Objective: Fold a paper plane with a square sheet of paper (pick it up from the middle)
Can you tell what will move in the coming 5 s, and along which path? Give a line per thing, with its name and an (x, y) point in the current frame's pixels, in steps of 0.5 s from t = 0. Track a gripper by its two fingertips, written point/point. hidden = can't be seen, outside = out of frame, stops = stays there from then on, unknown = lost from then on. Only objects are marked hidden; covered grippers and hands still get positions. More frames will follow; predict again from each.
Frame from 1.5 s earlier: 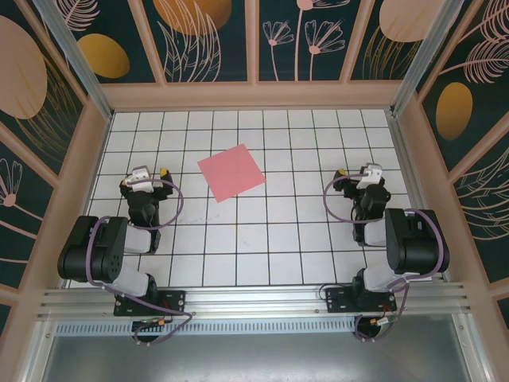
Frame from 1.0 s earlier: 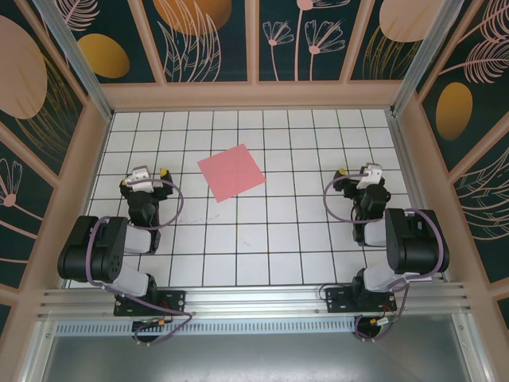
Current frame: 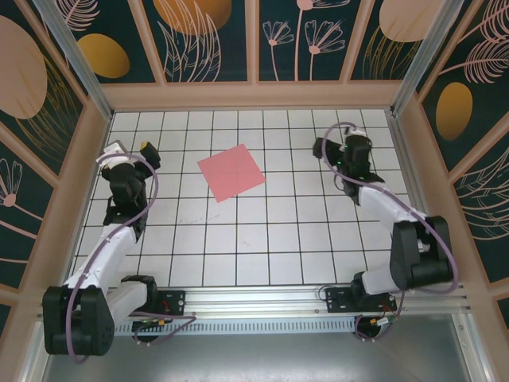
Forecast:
pink square paper sheet: (231, 173) (243, 179) (255, 186) (269, 195) (271, 195) (276, 199) (286, 210) (288, 213) (286, 211) (279, 207) (260, 195)
robot's left gripper: (117, 159)/(144, 145) (127, 171)/(152, 156) (132, 172)/(157, 159) (134, 173)/(159, 159) (134, 173)/(159, 160) (135, 174)/(160, 160) (138, 174)/(163, 160) (138, 174)/(163, 161) (139, 175)/(164, 162) (145, 176)/(169, 163) (178, 186)/(196, 174)
robot's right gripper: (321, 141)/(346, 150) (246, 162)/(270, 161) (241, 172)/(266, 168) (278, 199)/(304, 194) (252, 172)/(277, 172) (271, 177)/(294, 182) (282, 195)/(308, 199) (275, 212)/(301, 208) (277, 211)/(300, 207) (277, 206)/(286, 205) (257, 191)/(263, 194)

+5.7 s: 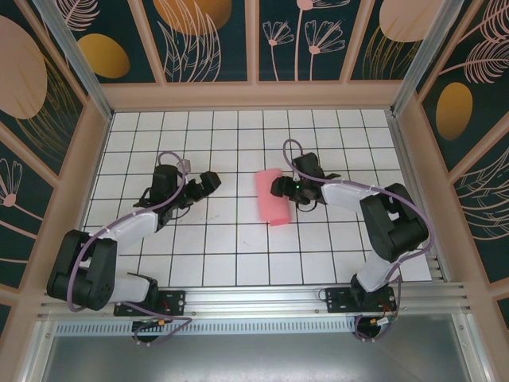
robot's left gripper: (203, 191)/(219, 180) (229, 190)/(243, 181) (247, 184)/(261, 176) (248, 182)/(261, 174) (250, 183)/(261, 176) (254, 183)/(263, 178) (259, 184)/(265, 181) (265, 185)/(269, 183) (268, 189)/(270, 188) (268, 192)/(270, 191) (267, 193)/(268, 192)
robot's right gripper: (275, 190)/(291, 195) (283, 194)/(296, 197) stops

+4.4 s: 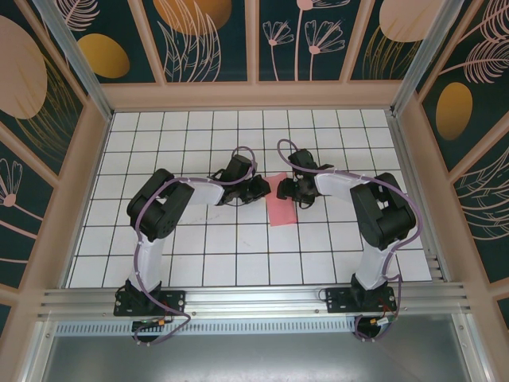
robot's right gripper: (282, 198)/(299, 201) (282, 198)/(298, 201) (281, 190)/(294, 195) (276, 181)/(285, 184) (278, 190)/(281, 191) (290, 195)/(291, 195) (281, 186)/(281, 186) (293, 185)/(293, 185) (280, 177)/(280, 178) (293, 174)/(293, 174) (280, 174)/(281, 174)

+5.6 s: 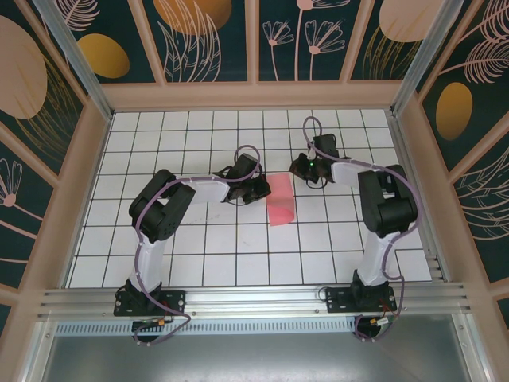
pink square paper sheet: (280, 200) (281, 200) (281, 200) (281, 200) (281, 200) (281, 200) (281, 200) (281, 200) (277, 200) (273, 201) (256, 199)
robot's left gripper: (266, 193)/(267, 193) (266, 193)/(267, 193) (266, 193)/(267, 193) (266, 193)/(267, 193) (266, 193)/(267, 193) (266, 193)/(267, 193) (266, 193)/(267, 193) (266, 193)/(267, 193) (265, 191)/(265, 191) (256, 183)/(259, 183) (212, 192)/(224, 186)
robot's right gripper: (291, 169)/(291, 170) (283, 198)/(284, 198) (286, 207)/(287, 208) (288, 202)/(289, 202) (286, 202)/(286, 202) (293, 200)/(294, 201) (284, 209)/(285, 210) (295, 219)/(296, 219) (293, 201)/(294, 201) (280, 213)/(281, 213) (253, 212)/(254, 213)

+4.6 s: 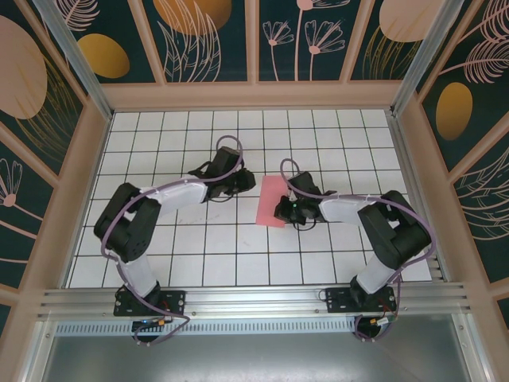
pink square paper sheet: (273, 201) (252, 198) (254, 197) (258, 198) (265, 201) stops
robot's left gripper: (248, 183)/(252, 181) (205, 193)/(220, 185) (194, 194)/(217, 182) (210, 193)/(228, 183) (243, 201)/(246, 199) (259, 209)/(259, 209) (261, 211)/(261, 211) stops
robot's right gripper: (277, 215)/(277, 215) (248, 207)/(249, 207) (262, 179)/(263, 179) (278, 186)/(280, 187) (283, 200)/(283, 200) (271, 205)/(272, 205) (270, 208)/(270, 208) (268, 209)/(269, 209) (268, 210)/(269, 210) (269, 210)/(269, 210) (283, 206)/(283, 206)

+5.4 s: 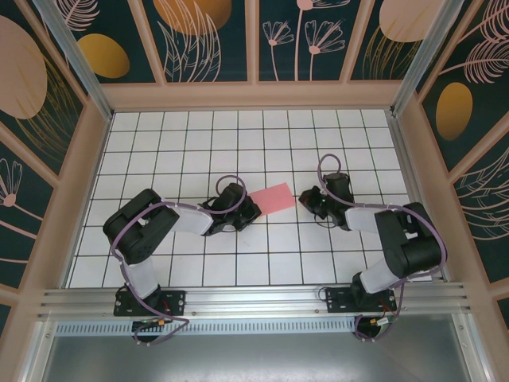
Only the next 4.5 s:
robot's left gripper: (258, 213)/(259, 213) (257, 210)/(258, 210) (257, 209)/(257, 209) (266, 204)/(266, 204) (268, 206)/(268, 205) (252, 212)/(252, 212) (237, 214)/(237, 214) (242, 202)/(242, 201) (249, 207)/(249, 207) (247, 210)/(248, 209)
robot's right gripper: (300, 198)/(301, 198) (278, 202)/(279, 202) (278, 204)/(278, 204) (278, 205)/(278, 205) (278, 205)/(278, 206) (279, 205)/(279, 206) (279, 205)/(279, 206) (279, 204)/(280, 205) (270, 197)/(270, 197) (261, 207)/(262, 207)

